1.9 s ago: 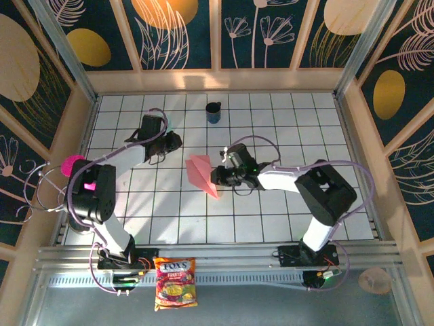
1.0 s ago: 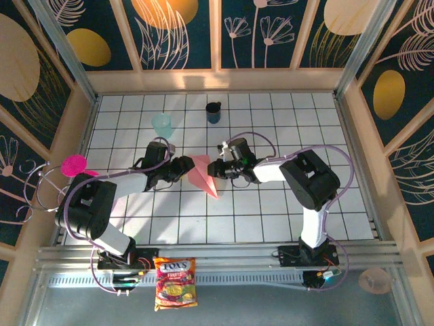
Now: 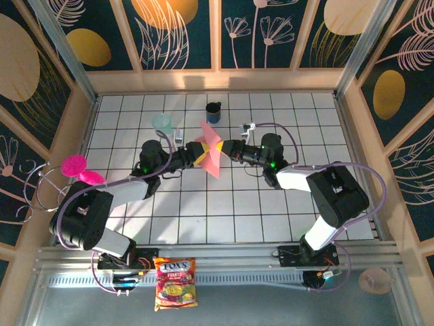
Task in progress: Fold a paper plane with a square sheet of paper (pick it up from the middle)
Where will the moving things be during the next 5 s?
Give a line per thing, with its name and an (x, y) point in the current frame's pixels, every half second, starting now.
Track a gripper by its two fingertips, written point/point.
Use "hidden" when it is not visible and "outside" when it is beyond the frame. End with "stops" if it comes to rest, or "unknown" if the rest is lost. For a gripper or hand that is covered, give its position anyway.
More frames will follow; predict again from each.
pink folded paper: (209, 149) (210, 149) (214, 147) (212, 147) (183, 140) (180, 150) (190, 160) (194, 163) (196, 164) stops
robot's left gripper: (206, 153)/(209, 148) (213, 155)/(215, 152) (215, 154)/(215, 153) (213, 155)/(213, 154) (187, 144)/(188, 144) (185, 163)/(186, 163) (187, 166)/(189, 167) (186, 165)/(192, 167) (207, 170)/(216, 171) (189, 160)/(201, 157) (187, 164)/(200, 161)
robot's right gripper: (216, 145)/(216, 145) (216, 145)/(216, 145) (217, 145)/(217, 145) (229, 141)/(231, 145) (242, 144)/(247, 148) (244, 144)/(250, 149) (244, 145)/(251, 149) (244, 145)/(251, 149) (244, 145)/(251, 149) (242, 146)/(252, 152) (239, 147)/(250, 153)

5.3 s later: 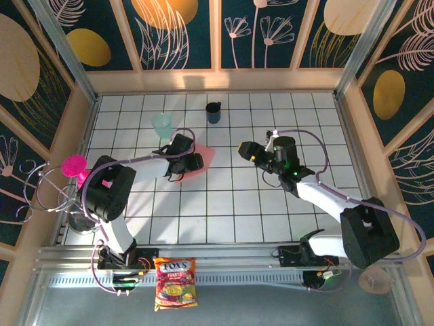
pink folded paper: (197, 162) (204, 164) (211, 165) (218, 167) (218, 167) (218, 167) (217, 169) (217, 169) (217, 169) (218, 167) (226, 163)
robot's left gripper: (186, 166)/(198, 162) (195, 168)/(202, 166) (212, 176)/(218, 174) (213, 173)/(218, 171) (213, 165)/(218, 163) (217, 177)/(221, 176) (213, 181)/(216, 180) (213, 181)/(216, 180) (213, 181)/(216, 180) (210, 172)/(216, 170) (216, 160)/(224, 162)
robot's right gripper: (239, 147)/(250, 153) (239, 148)/(249, 154) (232, 155)/(243, 161) (231, 165)/(240, 171) (229, 168)/(238, 173) (229, 169)/(238, 174) (224, 166)/(232, 170) (223, 167)/(229, 171) (222, 166)/(225, 167) (227, 165)/(228, 165) (240, 162)/(240, 162)

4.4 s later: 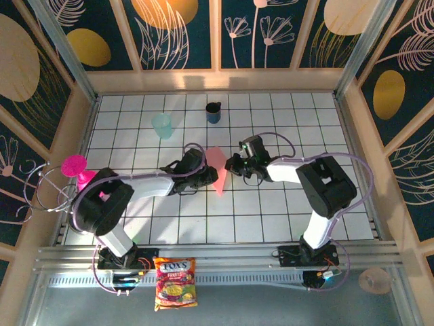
pink folded paper: (216, 168) (224, 164) (231, 162) (232, 164) (233, 164) (234, 166) (234, 167) stops
robot's left gripper: (210, 177)/(215, 175) (214, 162)/(222, 162) (223, 162)/(232, 167) (229, 173)/(236, 180) (228, 174)/(232, 178) (227, 177)/(229, 180) (225, 179)/(228, 182) (226, 178)/(229, 182) (226, 175)/(232, 182) (225, 176)/(231, 183) (226, 179)/(229, 182)
robot's right gripper: (225, 166)/(225, 166) (238, 161)/(238, 161) (241, 164)/(241, 164) (238, 166)/(238, 166) (237, 166)/(238, 167) (239, 162)/(244, 170) (242, 159)/(248, 167) (241, 162)/(242, 164) (241, 164)/(241, 164) (241, 164)/(241, 165) (239, 162)/(244, 168)

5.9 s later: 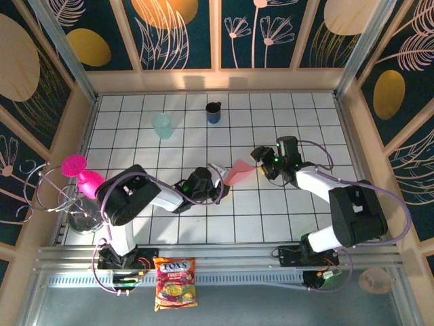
robot's left gripper: (228, 186)/(229, 186) (231, 182)/(231, 182) (232, 181)/(233, 181) (231, 182)/(232, 182) (230, 184)/(230, 184) (229, 184)/(229, 184) (225, 184)/(228, 181) (219, 184)/(224, 180) (222, 186)/(228, 184) stops
robot's right gripper: (252, 155)/(259, 166) (252, 156)/(262, 166) (240, 166)/(252, 173) (237, 167)/(248, 172) (237, 170)/(248, 174) stops

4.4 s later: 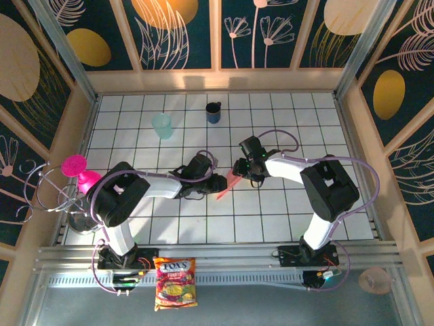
robot's left gripper: (221, 186)/(226, 185) (221, 186)/(225, 185) (221, 186)/(225, 185) (221, 186)/(225, 186) (221, 186)/(225, 186) (221, 186)/(226, 185) (216, 178)/(221, 178) (228, 179)/(229, 179) (229, 183)/(230, 183) (227, 187)/(227, 187) (222, 190)/(223, 190)
robot's right gripper: (237, 173)/(248, 176) (238, 173)/(248, 176) (238, 164)/(249, 168) (229, 163)/(234, 165) (229, 170)/(233, 172) (231, 173)/(234, 175) (230, 173)/(234, 174) stops

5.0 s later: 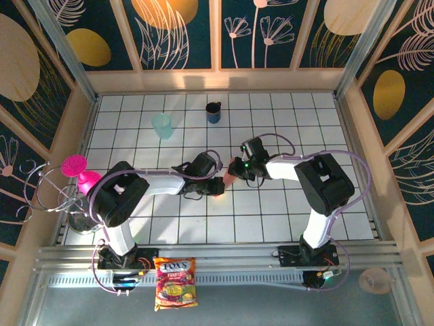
pink folded paper: (227, 175) (227, 175) (227, 175) (227, 176) (227, 176) (227, 176) (227, 175) (235, 166) (236, 164) (219, 182) (220, 181)
robot's left gripper: (222, 190)/(223, 190) (218, 195)/(218, 195) (211, 194)/(211, 194) (220, 183)/(220, 182) (218, 187)/(219, 187) (218, 187)/(218, 187) (218, 186)/(218, 186) (217, 185)/(218, 185) (215, 182)/(216, 182) (219, 186)/(220, 186) (219, 186)/(219, 186)
robot's right gripper: (229, 172)/(232, 173) (229, 172)/(231, 173) (229, 172)/(231, 173) (227, 172)/(229, 173) (226, 167)/(228, 168) (223, 176)/(225, 177) (234, 169)/(235, 170) (254, 150)/(254, 151) (244, 156)/(245, 156) (226, 171)/(227, 171) (241, 160)/(242, 160)

